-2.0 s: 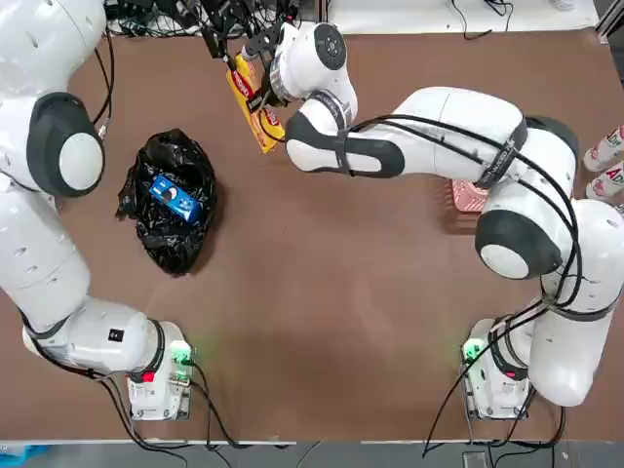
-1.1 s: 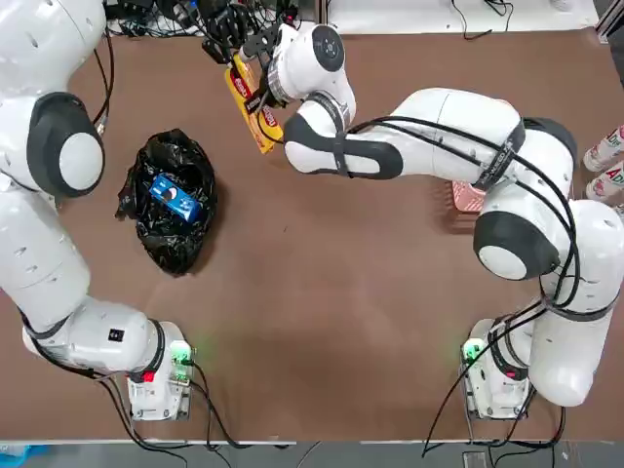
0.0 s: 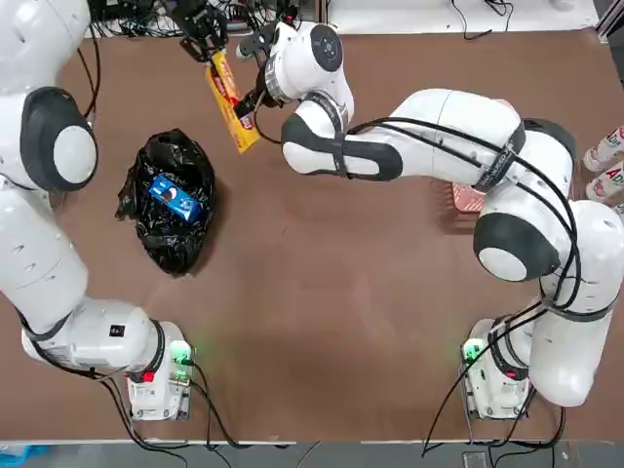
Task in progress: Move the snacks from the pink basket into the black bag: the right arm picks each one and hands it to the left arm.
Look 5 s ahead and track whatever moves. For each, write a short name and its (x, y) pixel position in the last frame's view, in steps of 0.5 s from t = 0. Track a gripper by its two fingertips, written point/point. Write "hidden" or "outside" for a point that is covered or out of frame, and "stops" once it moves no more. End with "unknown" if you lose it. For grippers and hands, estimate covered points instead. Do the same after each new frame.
yellow wafer box: (232, 101) (189, 97) (163, 129) (162, 149) (162, 169) (159, 179) (155, 184) (151, 201) (149, 223) stops
left gripper: (214, 68)/(220, 59) (169, 66)/(175, 58) (142, 98)/(150, 92) (141, 121)/(149, 114) (140, 143)/(147, 136) (135, 154)/(143, 147) (134, 157)/(144, 147) (133, 150)/(149, 132) (129, 120)/(149, 94) (111, 84)/(137, 59) (95, 65)/(121, 39)
right gripper: (237, 115)/(263, 103) (259, 89)/(283, 82) (299, 64)/(320, 57) (355, 77)/(377, 70) (411, 89)/(434, 83) (464, 100)/(487, 95) (483, 111)/(506, 106) (480, 123)/(503, 118) (478, 135)/(500, 130) (470, 143)/(492, 140) (466, 147)/(489, 144)

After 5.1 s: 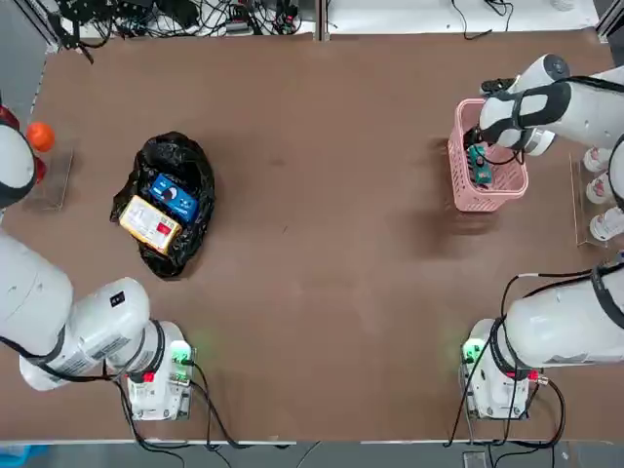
left gripper: (92, 62)/(117, 36) (103, 35)/(127, 12) outside outside outside outside outside outside outside outside outside
right gripper: (466, 147)/(488, 144) (467, 152)/(489, 148) (468, 154)/(490, 151) (468, 157)/(490, 155) (468, 161)/(490, 158) (468, 163)/(490, 160) stops

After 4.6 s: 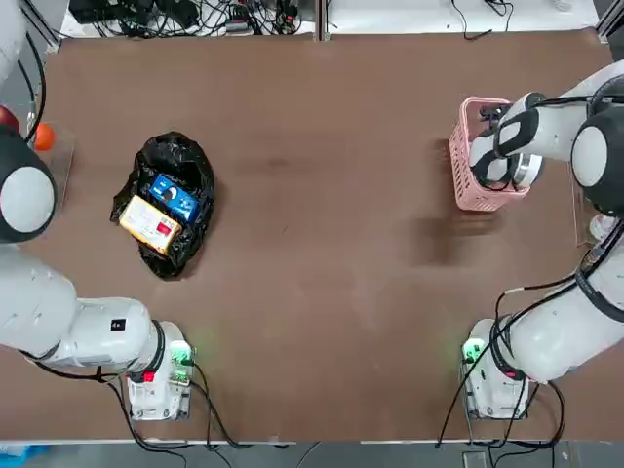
teal snack pack: hidden hidden hidden hidden hidden hidden (480, 162) (480, 160) (496, 145) (499, 128) (478, 114)
right gripper: (470, 167)/(491, 164) (470, 167)/(491, 164) (471, 167)/(488, 164) (472, 167)/(487, 164) (472, 166)/(487, 163) (473, 166)/(487, 163) (473, 163)/(487, 160) (474, 163)/(487, 157) (490, 150)/(503, 141) (493, 133)/(506, 124) (471, 119)/(485, 109)

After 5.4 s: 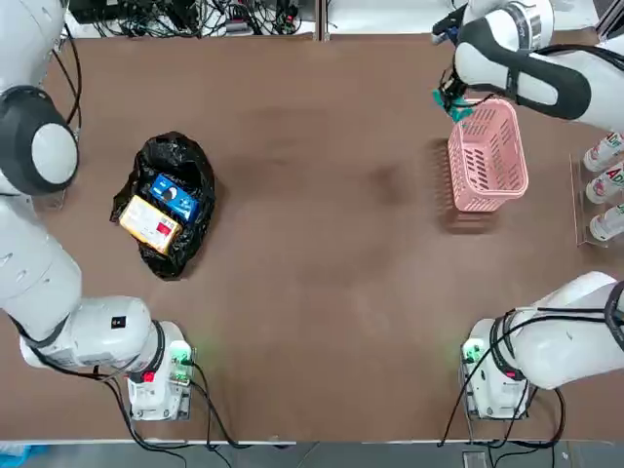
teal snack pack: (452, 104) (414, 86) (375, 64) (330, 47) (303, 46) (300, 45) (299, 44) (299, 45) (299, 46) (299, 46) (284, 48)
left gripper: (191, 33)/(207, 12) (220, 42)/(235, 18) (244, 32)/(257, 10) (268, 36)/(281, 12) (278, 38)/(289, 14) (268, 45)/(281, 22) (268, 41)/(281, 20) (281, 43)/(292, 20) (285, 40)/(293, 23) (286, 35)/(291, 27) (270, 35)/(275, 29)
right gripper: (447, 110)/(459, 99) (409, 94)/(421, 81) (371, 72)/(382, 59) (325, 55)/(336, 43) (297, 54)/(310, 43) (295, 53)/(307, 42) (294, 52)/(306, 41) (294, 53)/(306, 43) (294, 53)/(306, 43) (294, 53)/(306, 43) (301, 49)/(317, 40)

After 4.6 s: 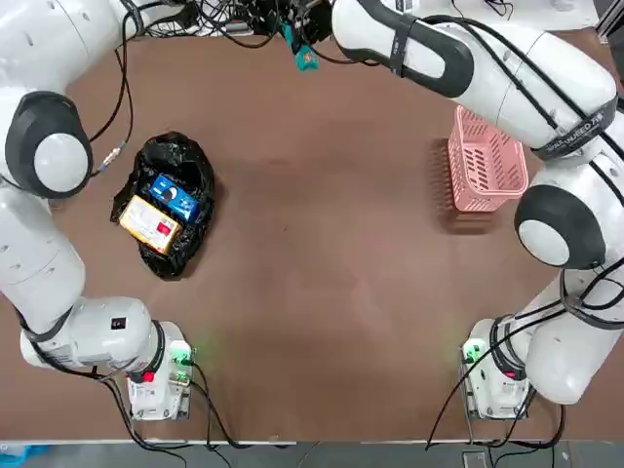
teal snack pack: (299, 46) (280, 48) (260, 51) (241, 54) (204, 93) (167, 132) (150, 160) (165, 170) (171, 174) stops
left gripper: (286, 34)/(291, 27) (266, 36)/(272, 29) (247, 37)/(253, 31) (228, 39)/(234, 32) (194, 79)/(201, 73) (160, 120)/(167, 115) (137, 141)/(147, 136) (132, 134)/(147, 126) (116, 104)/(136, 94) (117, 64)/(143, 53) (129, 36)/(156, 25)
right gripper: (294, 53)/(306, 43) (302, 48)/(319, 40) (310, 44)/(332, 36) (318, 39)/(345, 33) (379, 49)/(407, 43) (439, 58)/(468, 53) (485, 61)/(515, 55) (508, 52)/(541, 47) (528, 34)/(565, 30) (534, 25)/(572, 23) (533, 25)/(571, 23)

